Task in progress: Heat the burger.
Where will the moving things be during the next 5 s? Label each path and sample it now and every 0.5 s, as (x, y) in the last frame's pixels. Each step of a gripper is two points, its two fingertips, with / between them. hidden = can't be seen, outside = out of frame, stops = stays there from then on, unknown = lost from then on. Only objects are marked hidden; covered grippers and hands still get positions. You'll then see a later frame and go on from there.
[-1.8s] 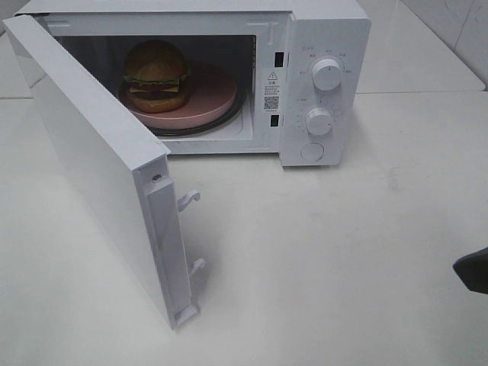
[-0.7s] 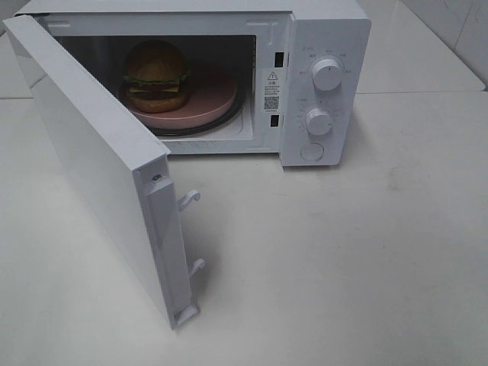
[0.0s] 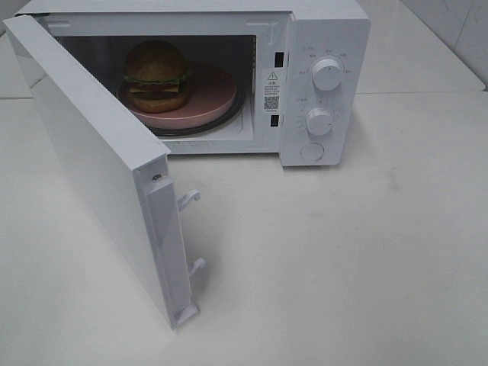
white microwave door: (104, 162) (104, 162) (104, 162) (104, 162) (104, 162) (104, 162) (104, 162) (104, 162) (104, 162) (110, 159) (132, 142)
left gripper: outside outside outside outside outside outside outside outside outside (45, 117)/(42, 119) (99, 113)/(96, 115)

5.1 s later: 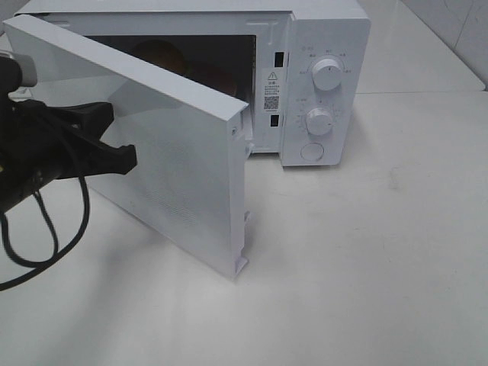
white microwave door: (140, 136) (153, 117) (157, 103) (158, 96) stops
left gripper: (111, 110)/(108, 112) (158, 93)/(154, 94) (190, 70)/(185, 71) (215, 62)/(211, 63) (223, 73)/(219, 74) (227, 87)/(223, 89) (270, 135)/(265, 138) (227, 188)/(222, 198) (102, 186)/(96, 199) outside outside

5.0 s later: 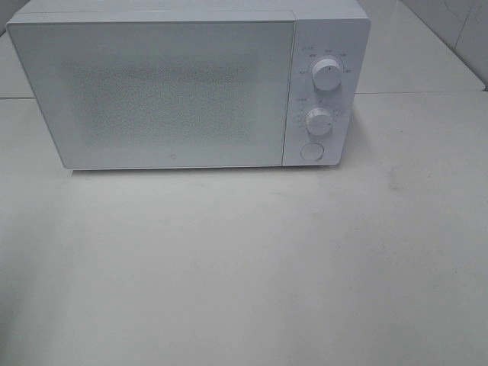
right gripper: outside outside outside outside outside outside outside outside (486, 91)/(486, 85) (455, 101)/(486, 94) (423, 114)/(482, 106)

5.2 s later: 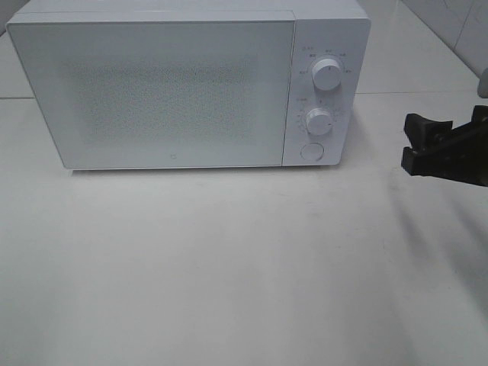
right gripper: (409, 120)/(477, 111) (381, 132)/(449, 130) (344, 141)/(406, 144) (330, 142)/(387, 145) (318, 134)/(374, 136) (304, 120)/(358, 122) (294, 117)/(348, 118) (294, 116)/(345, 117) (306, 117)/(333, 119) (306, 116)/(333, 120) (309, 112)/(329, 126)

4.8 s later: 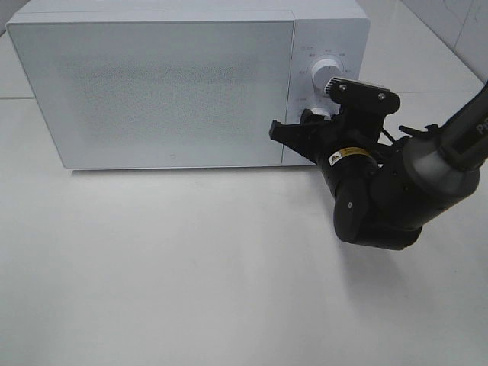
right gripper: (306, 114)/(332, 123) (313, 109)/(326, 131) (316, 108)/(313, 135) (319, 108)/(309, 135) (319, 108)/(309, 135) (318, 108)/(309, 136) (306, 108)/(308, 149) (296, 123)/(305, 158) (292, 161)/(303, 160) (288, 198)/(300, 161) (359, 225)/(353, 201)

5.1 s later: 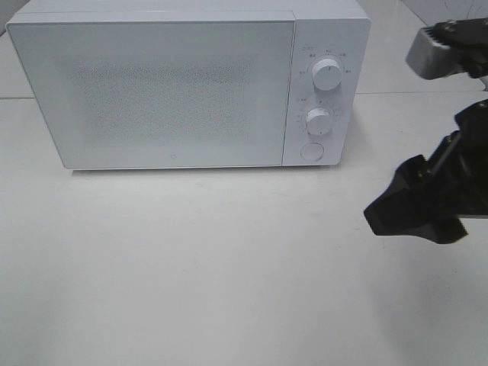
right gripper: (376, 231)/(366, 211) (486, 249)/(477, 225) outside outside outside outside outside outside outside (431, 124)/(486, 124) (405, 140)/(467, 137)

